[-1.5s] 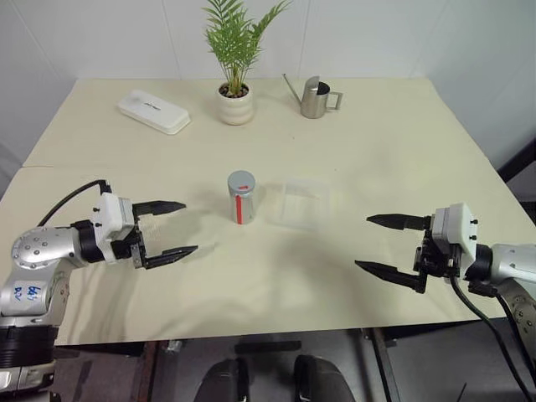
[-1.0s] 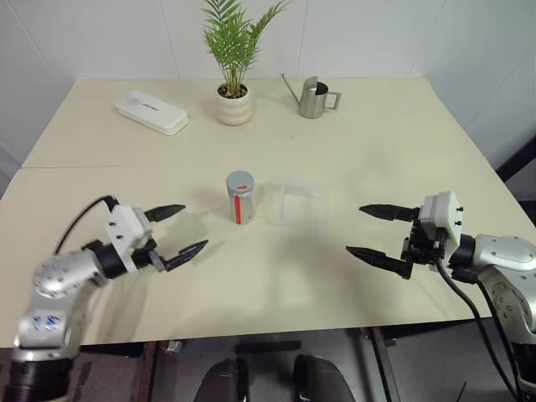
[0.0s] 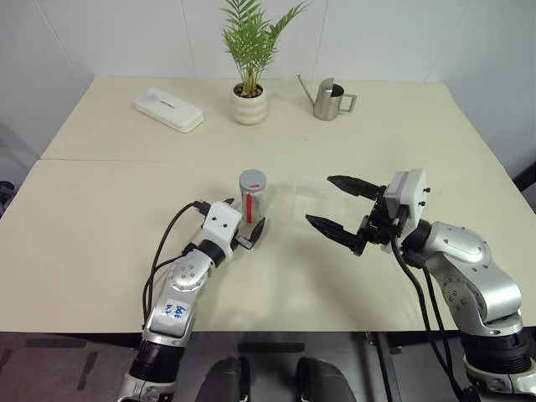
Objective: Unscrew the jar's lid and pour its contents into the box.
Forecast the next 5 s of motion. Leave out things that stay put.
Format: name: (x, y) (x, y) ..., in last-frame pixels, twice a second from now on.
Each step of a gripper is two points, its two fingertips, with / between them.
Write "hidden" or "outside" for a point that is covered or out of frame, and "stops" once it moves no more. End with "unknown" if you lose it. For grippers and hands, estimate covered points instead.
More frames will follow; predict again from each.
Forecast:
silver jar with red stripe: (253, 198) (255, 197) (256, 197) (259, 197) (225, 184) (252, 206) (257, 206) (257, 206) (267, 213) (260, 218) (263, 205)
gray lid with red arrow: (253, 180) (255, 179) (256, 178) (259, 178) (222, 165) (250, 184) (255, 184) (255, 184) (265, 190) (259, 199) (262, 183)
left gripper: (234, 199)/(265, 217) (240, 192)/(271, 208) (245, 186)/(277, 199) (250, 185)/(273, 191) (229, 174)/(245, 188) (256, 195)/(268, 214) (262, 197)/(273, 215) (264, 195)/(276, 213) (277, 203)/(286, 230) (271, 207)/(279, 234) (273, 194)/(281, 218)
right gripper: (327, 178)/(305, 215) (322, 180)/(301, 218) (318, 183)/(298, 220) (320, 184)/(299, 221) (296, 172)/(275, 208) (263, 160)/(241, 195) (252, 162)/(229, 196) (249, 167)/(235, 192) (244, 173)/(252, 209) (257, 131)/(260, 181) (243, 153)/(234, 197)

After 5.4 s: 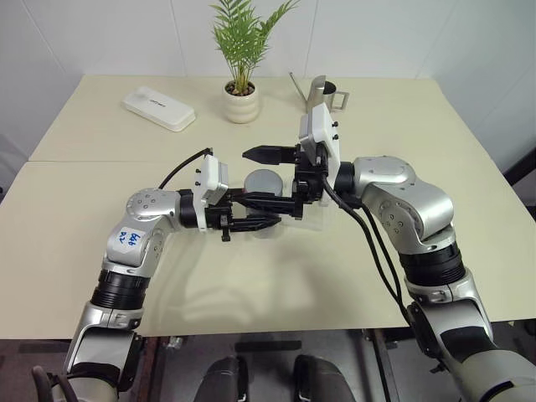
silver jar with red stripe: (265, 207) (259, 211) (258, 210) (258, 210) (257, 210) (255, 210) (254, 211) (254, 211) (252, 211) (245, 209) (250, 194)
gray lid with red arrow: (264, 185) (257, 190) (257, 189) (257, 189) (256, 188) (254, 189) (253, 190) (253, 191) (271, 153) (379, 191) (379, 214)
left gripper: (274, 196)/(282, 219) (269, 200)/(277, 224) (268, 199)/(277, 223) (268, 199)/(277, 222) (267, 199)/(276, 222) (265, 200)/(274, 223) (264, 200)/(272, 224) (264, 200)/(272, 224) (261, 200)/(270, 224) (255, 199)/(264, 221) (260, 184)/(270, 206)
right gripper: (242, 154)/(231, 198) (306, 144)/(295, 178) (281, 151)/(271, 189) (257, 159)/(247, 199) (254, 160)/(247, 202) (262, 157)/(257, 199) (260, 156)/(256, 198) (245, 168)/(240, 206) (260, 138)/(255, 163) (379, 180)/(363, 193) (381, 184)/(361, 205)

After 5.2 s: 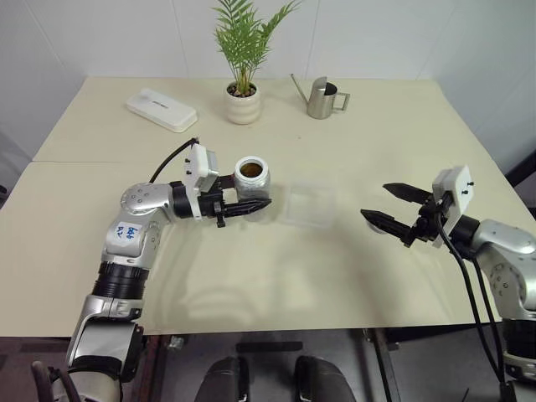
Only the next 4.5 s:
silver jar with red stripe: (252, 188) (290, 141) (322, 130) (312, 149) (277, 114) (161, 152) (119, 178) (113, 184) (111, 185) (105, 188)
gray lid with red arrow: (379, 224) (390, 226) (392, 226) (393, 227) (388, 225) (381, 222) (383, 223) (381, 223) stops
brown pill: hidden hidden hidden (302, 217) (297, 217) (291, 215) (294, 216) (292, 216) (290, 216) (287, 216)
brown pill: hidden hidden hidden (326, 218) (321, 218) (314, 215) (317, 216) (316, 216) (314, 216) (311, 216)
left gripper: (262, 178)/(272, 200) (291, 138)/(304, 153) (333, 131)/(343, 122) (322, 148)/(331, 143) (273, 111)/(286, 94) (156, 148)/(179, 155) (104, 174)/(145, 177) (115, 184)/(157, 196) (150, 193)/(177, 219) (177, 188)/(192, 226)
right gripper: (382, 186)/(360, 210) (371, 206)/(352, 236) (381, 212)/(357, 239) (377, 215)/(353, 238) (374, 215)/(351, 240) (356, 202)/(339, 238) (340, 186)/(326, 224) (352, 187)/(338, 224) (376, 190)/(362, 227) (399, 194)/(385, 229)

